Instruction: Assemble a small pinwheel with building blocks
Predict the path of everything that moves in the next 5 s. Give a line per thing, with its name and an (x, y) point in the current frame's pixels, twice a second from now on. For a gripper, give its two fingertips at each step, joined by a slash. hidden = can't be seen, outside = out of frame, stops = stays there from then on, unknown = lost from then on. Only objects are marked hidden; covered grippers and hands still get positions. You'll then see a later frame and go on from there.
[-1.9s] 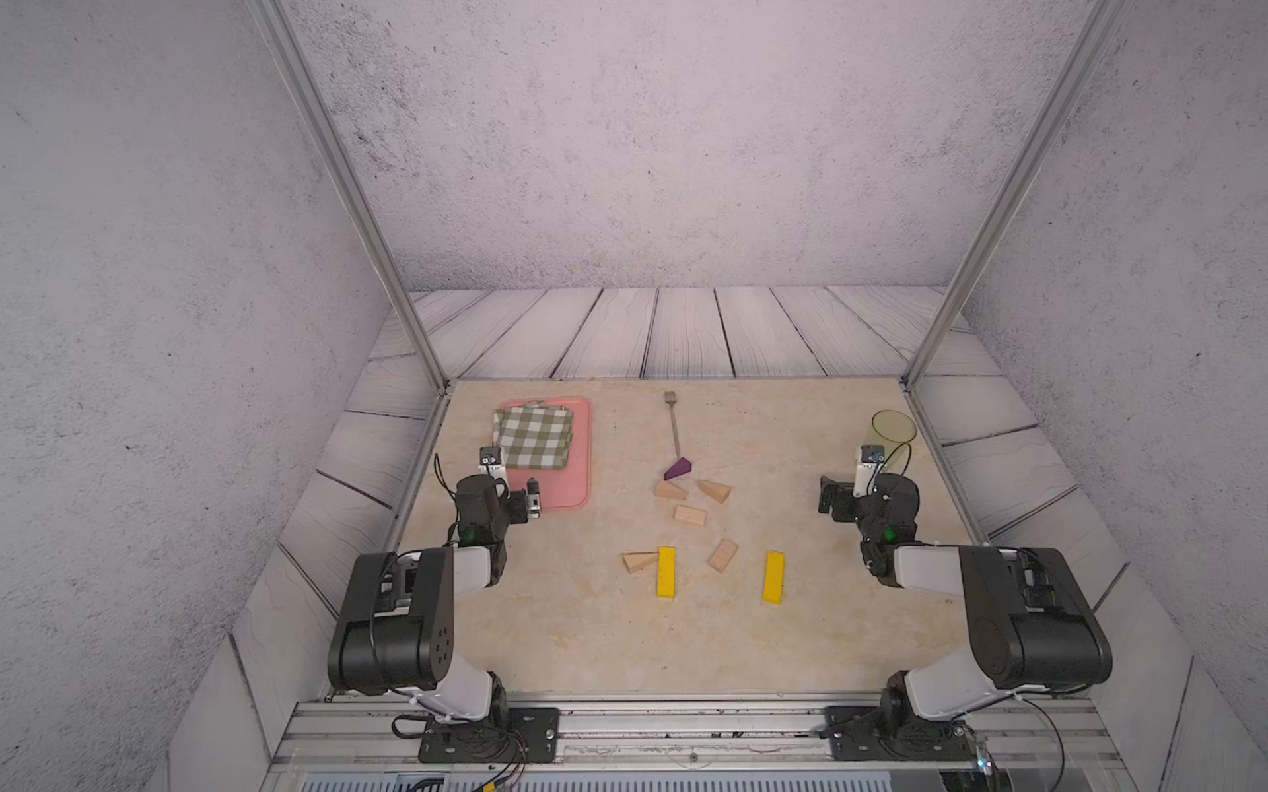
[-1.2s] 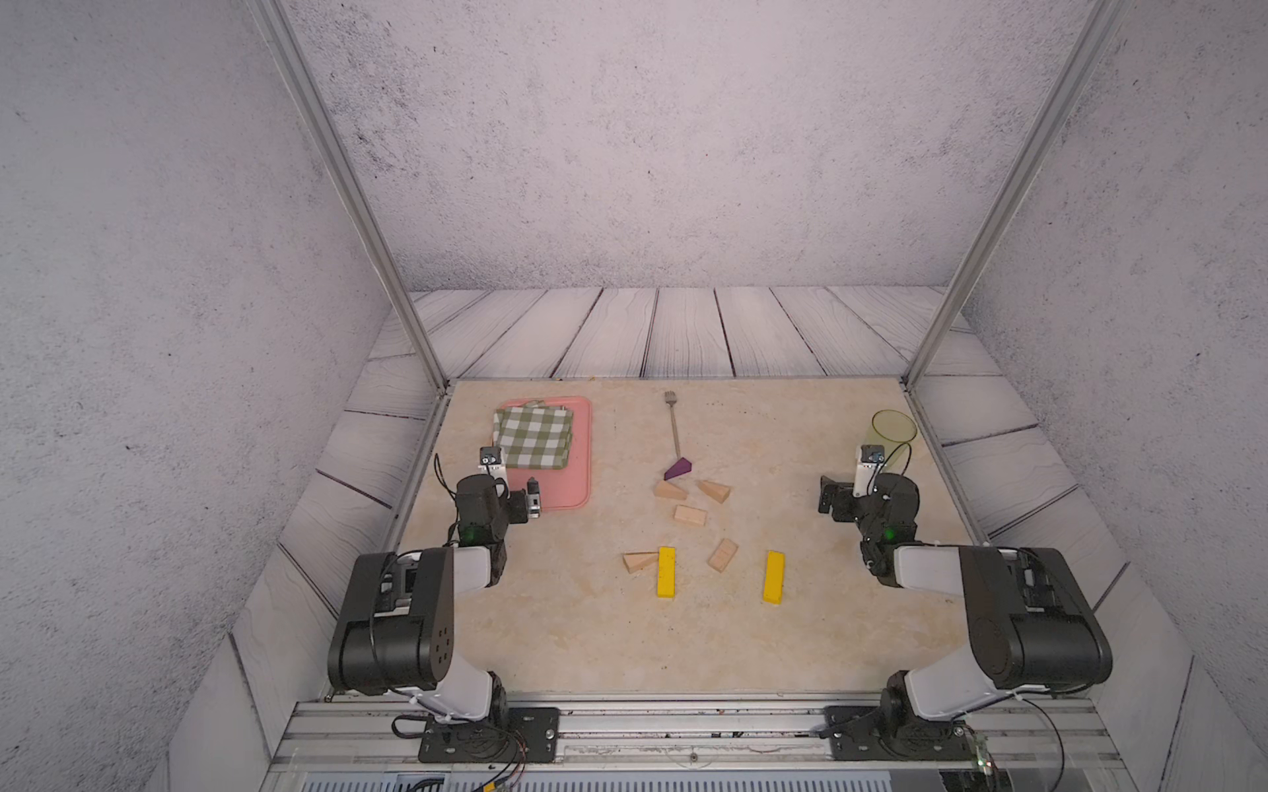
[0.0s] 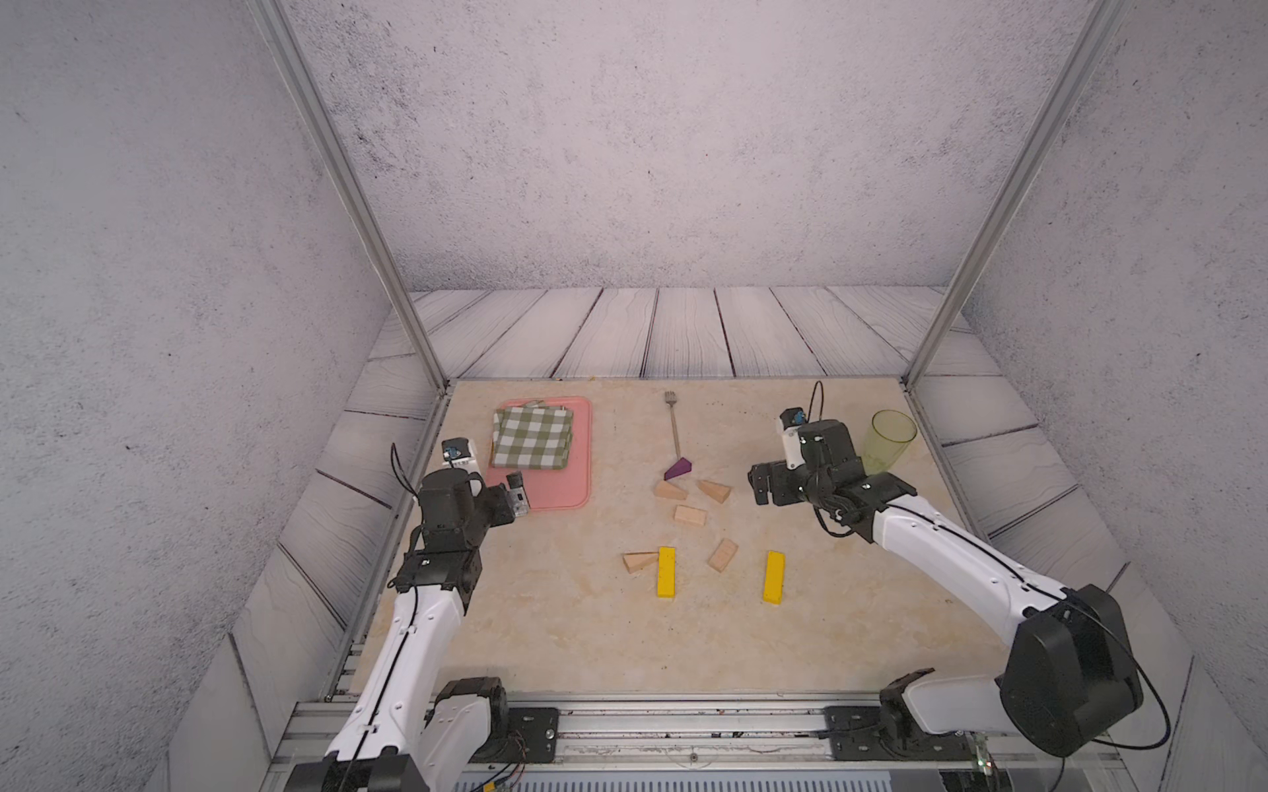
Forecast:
robot's left gripper: (467, 486)/(520, 475) (493, 523)/(542, 507) (502, 532)/(551, 518) stops
robot's right gripper: (752, 475)/(800, 467) (683, 508)/(728, 504) (671, 513)/(710, 512) (674, 513)/(704, 514) (679, 515)/(716, 515) (683, 519)/(713, 519) (689, 530)/(723, 529) (689, 527)/(731, 516) (697, 563)/(733, 539) stops

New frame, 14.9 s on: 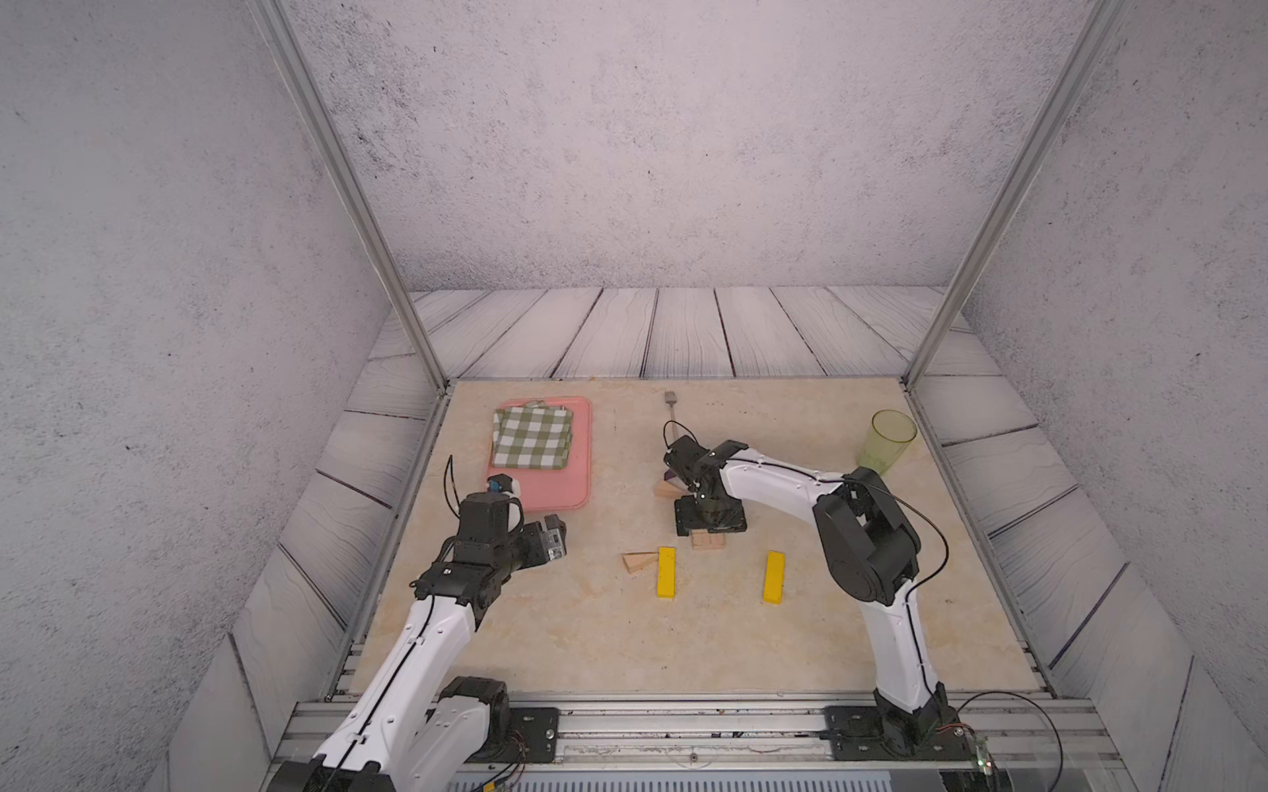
wooden wedge block: (638, 560) (638, 560) (638, 560) hidden hidden hidden hidden hidden hidden hidden (668, 558)
robot's left gripper: (516, 538)/(565, 526) (530, 521)/(574, 521) (590, 546)/(625, 572) (620, 539)/(643, 567) (635, 552)/(644, 564) (653, 542)/(660, 552) (667, 557)/(674, 567) (665, 554)/(672, 564) (668, 555)/(675, 565) (668, 553)/(677, 566) (670, 533)/(687, 558)
robot's right gripper: (686, 532)/(726, 529) (702, 495)/(747, 493) (745, 557)/(792, 554) (754, 567)/(801, 566) (761, 571)/(808, 571) (769, 576)/(816, 578) stops

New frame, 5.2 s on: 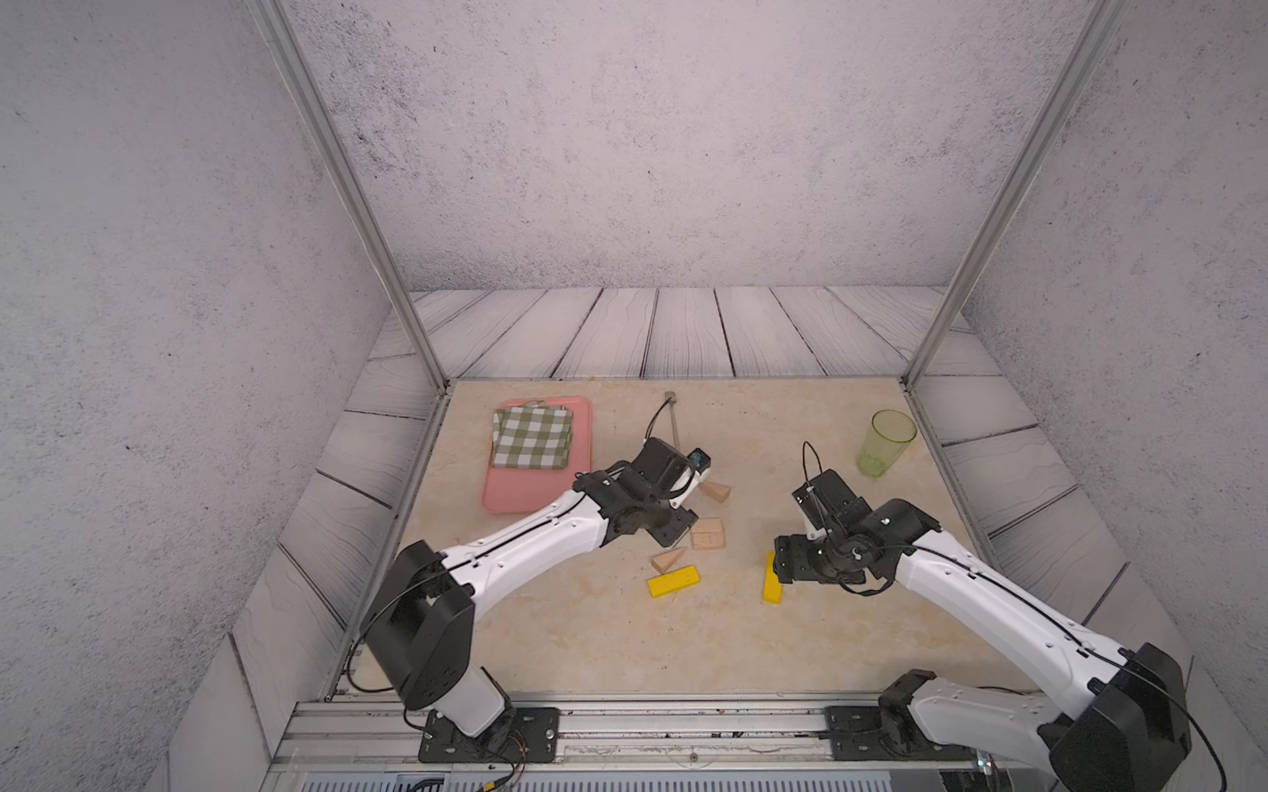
robot's left gripper: (665, 500)/(689, 523) (573, 531)/(608, 534) (560, 558)/(595, 556) (560, 572)/(594, 569) (560, 573)/(595, 570) (564, 572)/(598, 569) (565, 573)/(600, 569) (566, 574)/(600, 570) (565, 573)/(600, 569) (564, 569)/(603, 567) (598, 488)/(633, 497)
robot's right gripper: (776, 568)/(823, 569) (723, 509)/(762, 497) (669, 492)/(700, 474) (663, 496)/(683, 479) (671, 497)/(676, 493) (673, 505)/(678, 501) (669, 510)/(675, 505) (667, 514)/(675, 507) (666, 515)/(678, 505) (665, 515)/(683, 501) (720, 449)/(745, 442)

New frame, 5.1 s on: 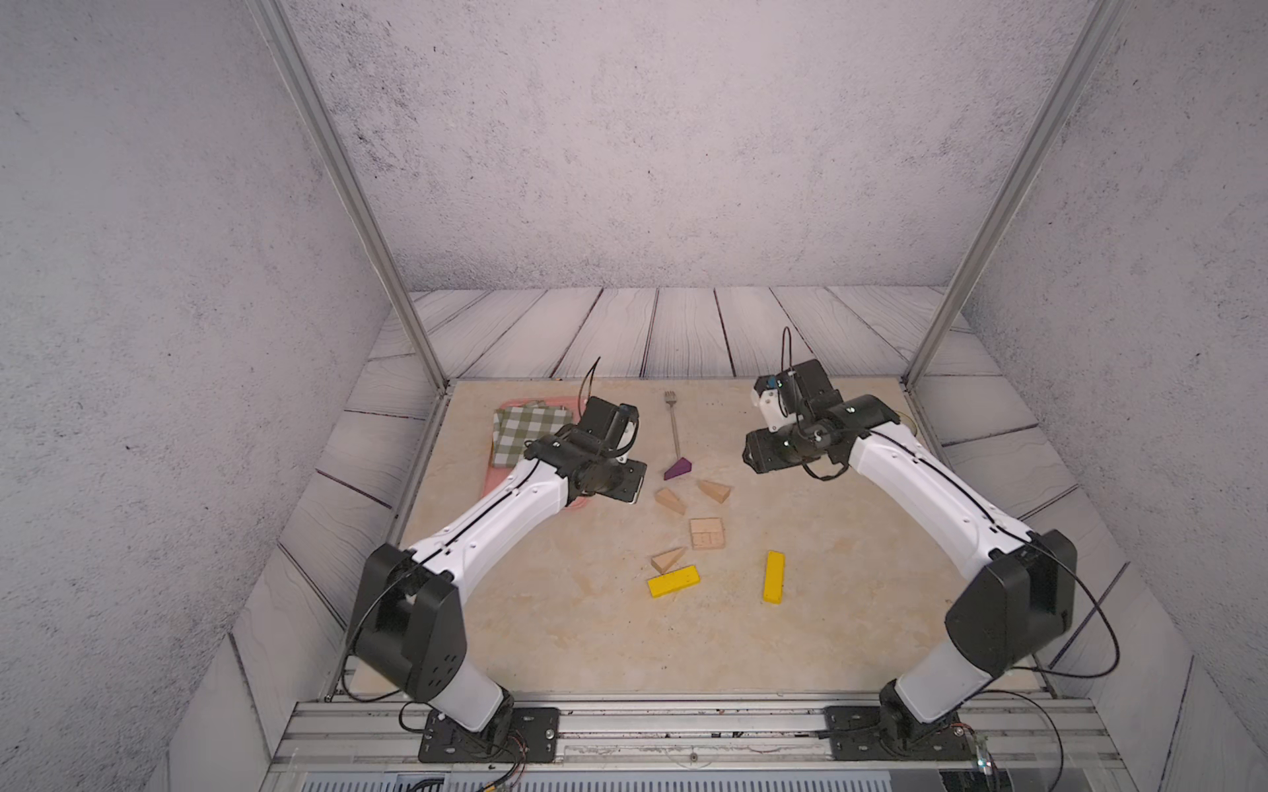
wooden wedge block: (715, 489) (715, 489) (715, 489) (716, 489) (723, 493) (738, 502) stops
robot's left gripper: (613, 473)/(641, 482) (655, 462)/(677, 475) (669, 459)/(690, 472) (676, 469)/(687, 475) (701, 482)/(707, 486) (726, 494)/(732, 498) (730, 496)/(736, 500) (734, 500)/(741, 505) (729, 496)/(735, 501) (724, 495)/(733, 501) (714, 496)/(736, 510)
robot's right gripper: (741, 459)/(767, 454) (803, 542)/(832, 541) (816, 562)/(846, 563) stops

